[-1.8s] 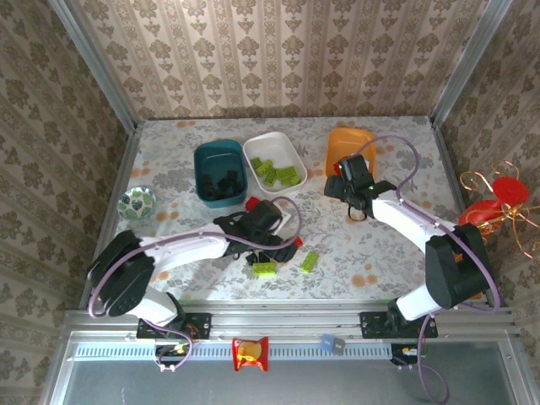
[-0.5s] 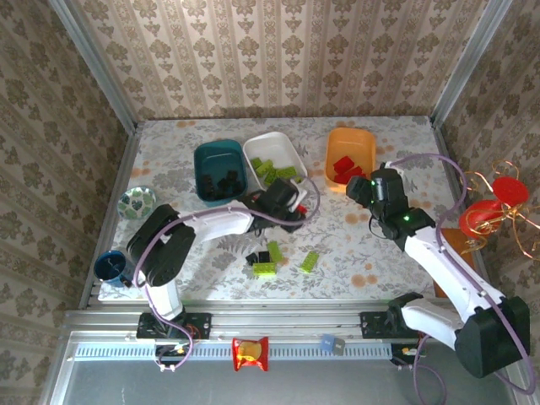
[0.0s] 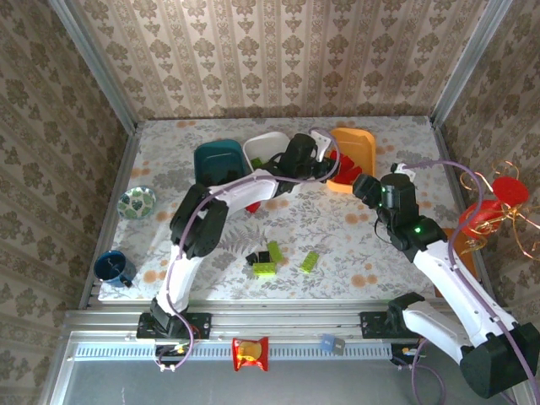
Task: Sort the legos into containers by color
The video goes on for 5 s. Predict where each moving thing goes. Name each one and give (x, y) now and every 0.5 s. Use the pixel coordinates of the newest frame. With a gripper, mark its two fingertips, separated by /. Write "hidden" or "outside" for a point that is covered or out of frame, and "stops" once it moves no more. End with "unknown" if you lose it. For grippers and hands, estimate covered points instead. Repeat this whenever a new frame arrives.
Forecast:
flat green lego brick: (309, 262) (309, 262) (309, 262) hidden (309, 264) hidden hidden hidden (287, 171) stops
robot's left gripper: (331, 161)/(338, 164) (324, 154)/(346, 160) (274, 179)/(297, 184) (256, 209)/(281, 221) (247, 214)/(273, 225) (245, 214)/(271, 224) (234, 213)/(261, 223) (229, 218)/(257, 227) (236, 227)/(261, 235) (241, 218)/(261, 224) (241, 211)/(260, 216)
robot's right gripper: (363, 179)/(384, 189) (359, 181)/(380, 191) (321, 226)/(344, 227) (306, 262)/(330, 260) (300, 261)/(322, 259) (313, 262)/(321, 260) (302, 203)/(310, 202) (269, 163)/(287, 162) (277, 173)/(299, 172) (294, 199)/(316, 198) (297, 191)/(320, 190)

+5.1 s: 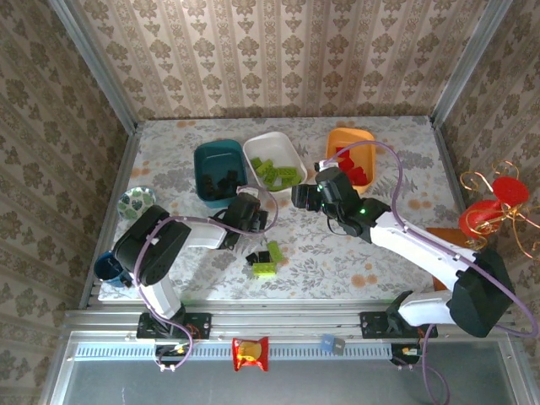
small red lego brick: hidden hidden (277, 197) (313, 171) (336, 161) (340, 167) stops
robot's left gripper: (242, 210)/(261, 214) (250, 207)/(259, 210) (265, 205)/(273, 208) (316, 175)/(323, 177) (334, 161)/(351, 166) (294, 161)/(317, 167) (226, 212)/(254, 216) (207, 227)/(237, 229) (203, 228)/(232, 228) stops
robot's right gripper: (297, 190)/(320, 189) (300, 189)/(323, 189) (327, 194)/(351, 196) (349, 199)/(373, 205) (349, 202)/(373, 209) (327, 213)/(351, 215) (278, 246)/(299, 237) (262, 276)/(279, 262) (257, 274)/(275, 258) (258, 285)/(271, 270) (267, 281)/(274, 274)

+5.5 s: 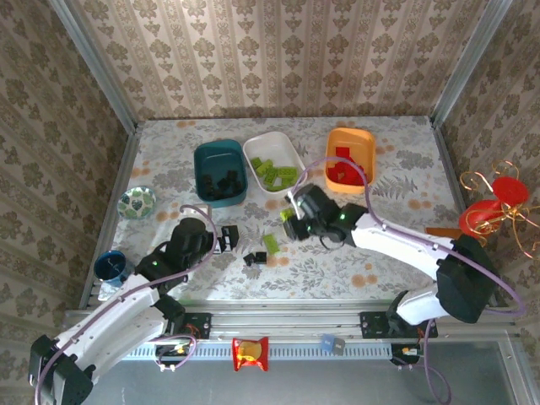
thick green lego brick: (290, 214) (282, 196) (273, 177) stops
robot's left gripper: (203, 227)/(232, 227) (206, 228)/(235, 228) (213, 232)/(241, 233) (240, 241)/(261, 248) (262, 233)/(278, 239) (262, 242)/(277, 248) (275, 238)/(290, 245) (276, 240)/(283, 244) (276, 233)/(280, 235) (265, 160)/(269, 161) (274, 148)/(295, 150)
robot's right gripper: (288, 228)/(295, 224) (271, 163)/(280, 161) (269, 165)/(290, 162) (290, 204)/(313, 200) (304, 204)/(327, 201) (312, 202)/(336, 201) (318, 203)/(343, 202) (319, 203)/(343, 202) stops

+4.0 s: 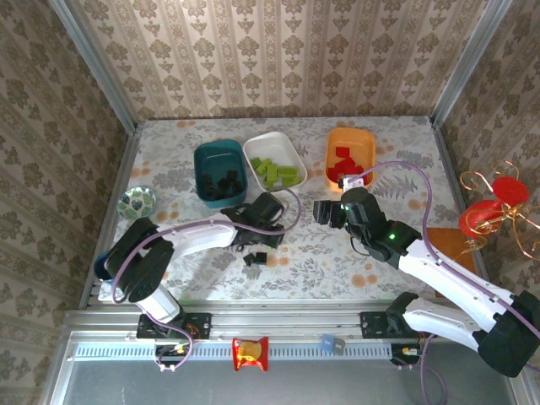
small black lego brick: (249, 259) (249, 259) (249, 259) (249, 259) hidden hidden hidden hidden hidden (217, 173) (217, 173)
robot's left gripper: (275, 233)/(279, 234) (265, 160)/(269, 160) (274, 148)/(295, 150) (259, 162)/(287, 168) (233, 252)/(254, 259) (238, 257)/(253, 262) (245, 238)/(251, 239) (216, 172)/(223, 171) (233, 184)/(260, 186) (254, 241)/(278, 252) (258, 252)/(271, 258)

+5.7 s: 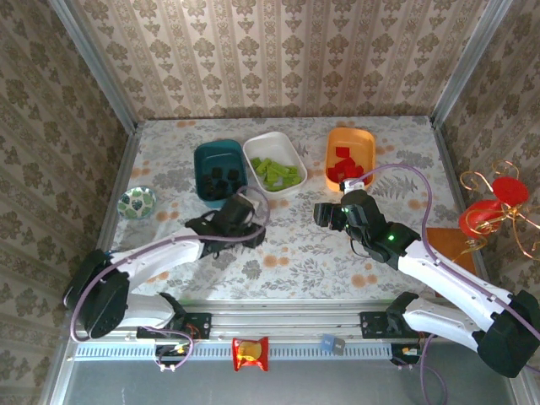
robot's left gripper: (251, 230)/(261, 233) (228, 185)/(238, 185) (249, 198)/(267, 202) (247, 209)/(267, 213) (248, 201)/(261, 203) (248, 196)/(255, 197) (211, 160)/(221, 158) (199, 154)/(229, 149) (184, 179)/(213, 179) (158, 185)/(188, 184) (161, 192)/(190, 192)
robot's right gripper: (320, 206)/(345, 206) (320, 206)/(344, 206) (320, 208)/(344, 208) (320, 206)/(345, 206) (321, 207)/(346, 206) (322, 207)/(346, 207) (321, 208)/(345, 208) (323, 205)/(351, 205) (334, 196)/(366, 200) (355, 192)/(386, 199) (368, 193)/(400, 200)

